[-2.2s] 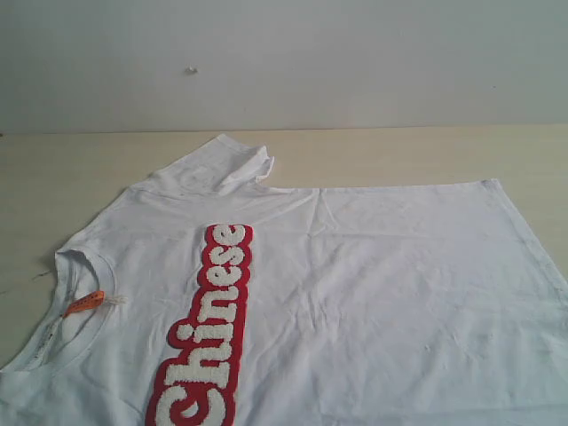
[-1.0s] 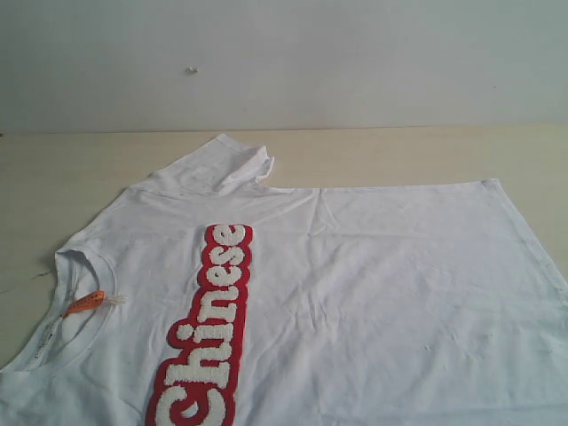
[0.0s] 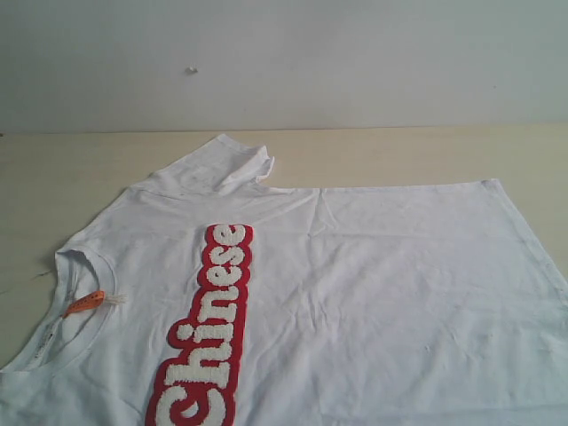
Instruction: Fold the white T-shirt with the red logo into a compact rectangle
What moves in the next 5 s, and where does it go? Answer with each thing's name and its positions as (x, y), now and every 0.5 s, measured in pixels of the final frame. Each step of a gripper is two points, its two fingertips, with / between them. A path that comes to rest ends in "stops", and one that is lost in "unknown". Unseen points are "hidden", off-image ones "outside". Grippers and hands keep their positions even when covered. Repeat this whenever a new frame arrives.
robot's left gripper: outside outside outside (97, 23)/(98, 23) (81, 30)/(82, 30) (77, 146)/(78, 147) (55, 191)/(56, 192) (18, 201)/(18, 202) (107, 190)/(108, 191) (81, 178)/(81, 179) (55, 201)/(55, 202)
robot's right gripper: outside outside outside outside (566, 165)/(566, 165) (526, 221)/(527, 221) (521, 220)/(522, 220) stops

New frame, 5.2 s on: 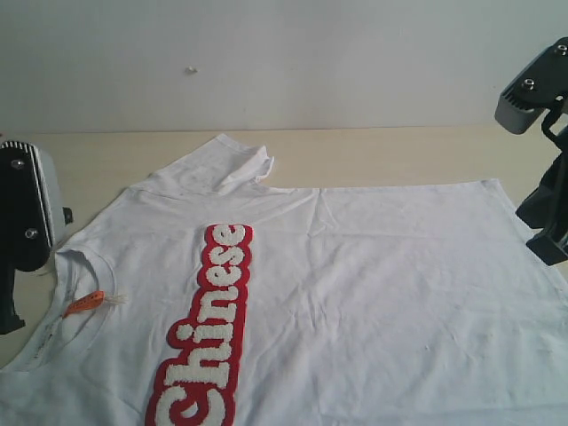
robot's left gripper: (64, 217)/(64, 217) (82, 198)/(82, 199) (69, 240)/(69, 241) (98, 272)/(97, 273) (77, 310)/(77, 311) (89, 293)/(88, 301) (103, 247)/(88, 333) (88, 247)/(64, 328) (99, 264)/(71, 341) (99, 262)/(73, 339) (105, 277)/(79, 352)
robot's right gripper: (522, 219)/(522, 219) (490, 218)/(490, 218) (489, 214)/(489, 214) (513, 287)/(513, 286) (504, 271)/(504, 271) (499, 272)/(502, 246) (497, 299)/(502, 224) (565, 313)/(541, 235) (540, 343)/(514, 271) (539, 339)/(515, 272) (539, 343)/(520, 283)

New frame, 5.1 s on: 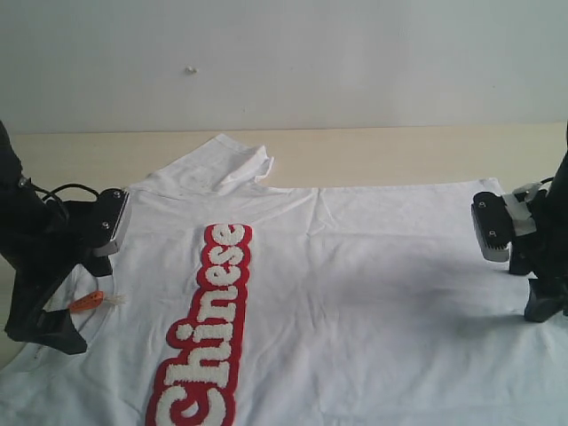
white T-shirt with red logo: (299, 306) (299, 307) (299, 307) (299, 308) (296, 306) (293, 304) (271, 235) (253, 200) (240, 222) (284, 355) (284, 391)
robot's left gripper: (106, 276)/(81, 350) (110, 272)/(87, 346) (109, 289)/(87, 361) (104, 320)/(103, 324) (100, 301)/(99, 305) (94, 226)/(94, 230) (61, 151)/(61, 155) outside outside outside outside
robot's right gripper: (533, 331)/(520, 284) (525, 307)/(525, 305) (525, 307)/(525, 305) (524, 307)/(524, 304) (530, 286)/(529, 284) (555, 212)/(555, 209) outside outside outside outside outside

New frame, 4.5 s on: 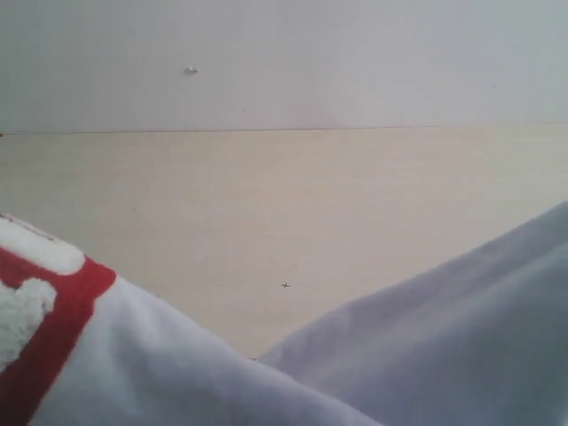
white T-shirt with red logo: (284, 355) (284, 391) (268, 358) (252, 325) (240, 299) (241, 305) (241, 306) (241, 306) (241, 306) (241, 304) (240, 296)
robot's left gripper: outside outside outside (37, 197)/(40, 200) (32, 180)/(66, 198) (19, 155)/(80, 187) (2, 132)/(24, 135) (64, 220)/(65, 220) (65, 226)/(66, 226) (70, 213)/(71, 213) (48, 182)/(48, 182)
robot's right gripper: outside outside (516, 238)/(518, 235) (475, 223)/(476, 221) (451, 215)/(458, 207) (452, 222)/(497, 164) (458, 217)/(484, 199) (440, 261)/(440, 260) (439, 271)/(439, 271) (439, 279)/(439, 278) (449, 240)/(449, 240)

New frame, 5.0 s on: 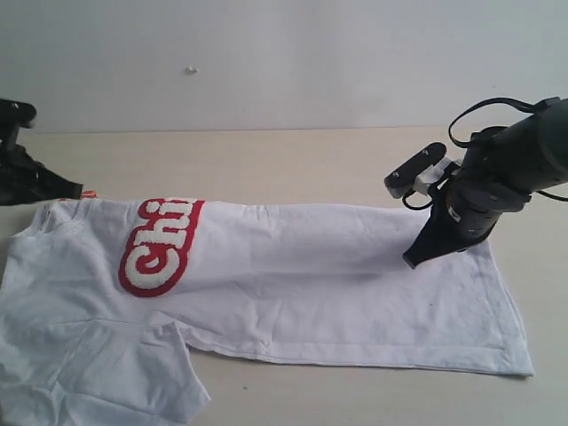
white T-shirt with red logo: (240, 296) (238, 290) (238, 290) (238, 290) (238, 290) (238, 290) (238, 290) (238, 290) (241, 289) (247, 287) (248, 287)
robot's left gripper: (48, 182)/(48, 182) (2, 201)/(3, 201) (10, 329)/(11, 329) (53, 402)/(54, 402) (91, 389)/outside (91, 389)/outside (89, 424)/outside outside (117, 388)/(117, 390) (141, 219)/(141, 221) (182, 188)/(188, 204)
robot's right gripper: (449, 240)/(449, 240) (448, 200)/(448, 200) (457, 219)/(458, 219) (456, 232)/(457, 232) (452, 238)/(452, 238) (451, 240)/(451, 240) (451, 240)/(451, 240) (450, 239)/(450, 239) stops

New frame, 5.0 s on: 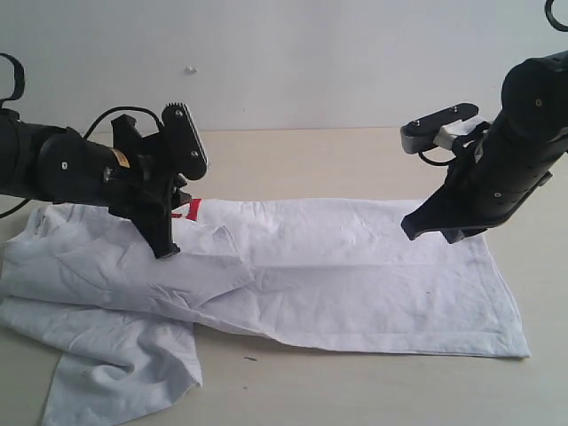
white T-shirt with red logo: (248, 287) (248, 287) (248, 287) (248, 287) (248, 286) (248, 286) (248, 286) (248, 286) (248, 286) (249, 285) (257, 275)
robot's left gripper: (182, 188)/(188, 204) (167, 209)/(176, 232) (139, 260)/(139, 260) (167, 244)/(167, 244) (187, 188)/(188, 188) (145, 281)/(145, 282) (72, 381)/(77, 413) (100, 364)/(104, 412) (96, 380)/outside (100, 414)/(100, 419) (100, 319)/(99, 324)

